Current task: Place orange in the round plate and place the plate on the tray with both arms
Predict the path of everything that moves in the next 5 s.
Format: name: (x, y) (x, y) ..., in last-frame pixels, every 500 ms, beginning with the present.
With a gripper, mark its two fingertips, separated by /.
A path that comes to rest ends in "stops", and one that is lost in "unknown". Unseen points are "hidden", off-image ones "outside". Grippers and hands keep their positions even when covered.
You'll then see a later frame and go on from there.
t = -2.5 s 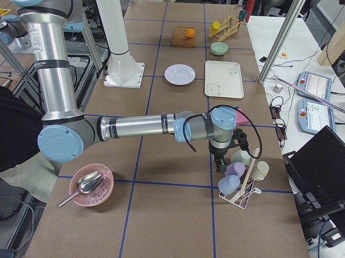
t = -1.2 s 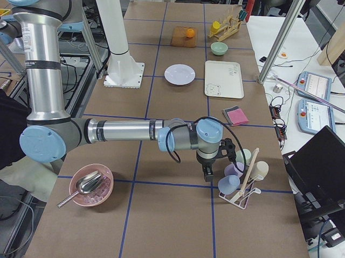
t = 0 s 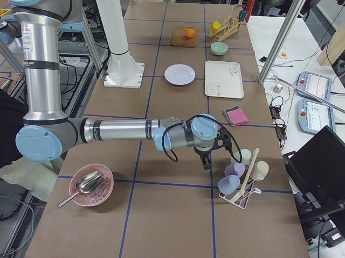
orange: (190, 33) (190, 33) (190, 33) (190, 33) (190, 33) (190, 33) (190, 33) (190, 33) (190, 33) (189, 36) (187, 41)
robot's left gripper: outside outside/(195, 1) (200, 8)/(195, 12) (197, 19)/(192, 23) (193, 25)/(188, 30) (193, 27)/(188, 32) (194, 30)/(190, 35) (194, 30)/(189, 35) (193, 31)/(189, 35) (192, 31)/(188, 34) (191, 38)/(188, 42)
robot's right gripper: (199, 145)/(204, 163) (198, 142)/(204, 159) (197, 141)/(205, 157) (196, 139)/(204, 155) (195, 139)/(203, 154) (195, 139)/(202, 155) (194, 139)/(202, 155) (194, 139)/(202, 155) (195, 139)/(202, 154) (199, 132)/(206, 147) (201, 122)/(209, 136)

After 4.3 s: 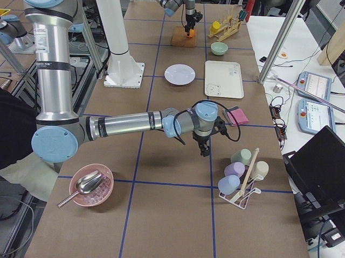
orange: (190, 33) (188, 39) (185, 45) (183, 63) (182, 72) (181, 74) (181, 74) (181, 74) hidden hidden hidden
robot's left gripper: (193, 31)/(189, 35) (193, 32)/(189, 36) (188, 46)/(185, 52) (186, 60)/(183, 67) (184, 70)/(182, 76) (184, 71)/(181, 77) (184, 71)/(181, 77) (184, 69)/(181, 77) (184, 62)/(181, 69) (192, 45)/(188, 51) (199, 32)/(195, 38)
robot's right gripper: (196, 137)/(203, 152) (201, 125)/(207, 140) (201, 120)/(209, 134) (200, 118)/(208, 131) (199, 117)/(208, 130) (199, 117)/(207, 130) (199, 118)/(207, 130) (199, 117)/(207, 130) (201, 110)/(207, 123) (197, 93)/(201, 106) (188, 76)/(188, 88)

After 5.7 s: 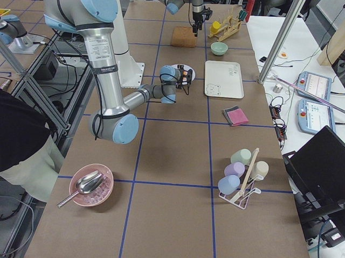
robot's right gripper: (184, 71)/(182, 84) (181, 73)/(180, 86) (177, 74)/(176, 86) (176, 74)/(174, 86) (177, 73)/(175, 83) (178, 75)/(175, 84) (178, 75)/(176, 83) (177, 77)/(175, 83) (176, 78)/(174, 82) (176, 78)/(175, 79) (177, 74)/(177, 74)

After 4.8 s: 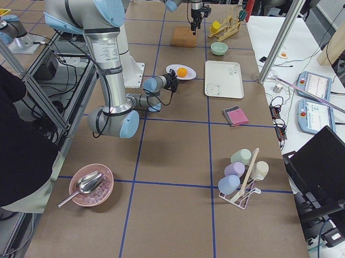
orange: (182, 72) (188, 68) (194, 65) (212, 69) (223, 72) (224, 74) stops
round white plate: (181, 72) (186, 68) (192, 65) (210, 69) (220, 72) (221, 74) stops
robot's left gripper: (200, 29)/(195, 35) (200, 29)/(195, 35) (200, 29)/(195, 34) (198, 26)/(193, 32) (197, 26)/(193, 32) (197, 26)/(193, 32) (198, 26)/(193, 32) (199, 25)/(194, 31) (203, 22)/(197, 28) (207, 15)/(200, 21) (207, 7)/(200, 13)
robot's right gripper: (177, 75)/(177, 76) (179, 71)/(179, 72) (189, 71)/(189, 72) (208, 72)/(207, 73) (215, 73)/(215, 74) (213, 74)/(213, 75) (208, 67)/(202, 77) (197, 69)/(193, 82) (197, 85)/(200, 97) (202, 101)/(210, 111) (197, 124)/(207, 136)

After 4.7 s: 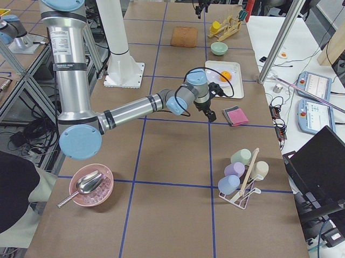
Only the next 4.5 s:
robot's left gripper: (207, 12)/(201, 18) (207, 4)/(201, 9) (206, 2)/(201, 6) (205, 2)/(200, 6) (204, 2)/(200, 5) stops
robot's right gripper: (201, 111)/(211, 121) (195, 130)/(205, 142) (194, 134)/(205, 147) (197, 135)/(208, 149) (198, 133)/(208, 147) stops

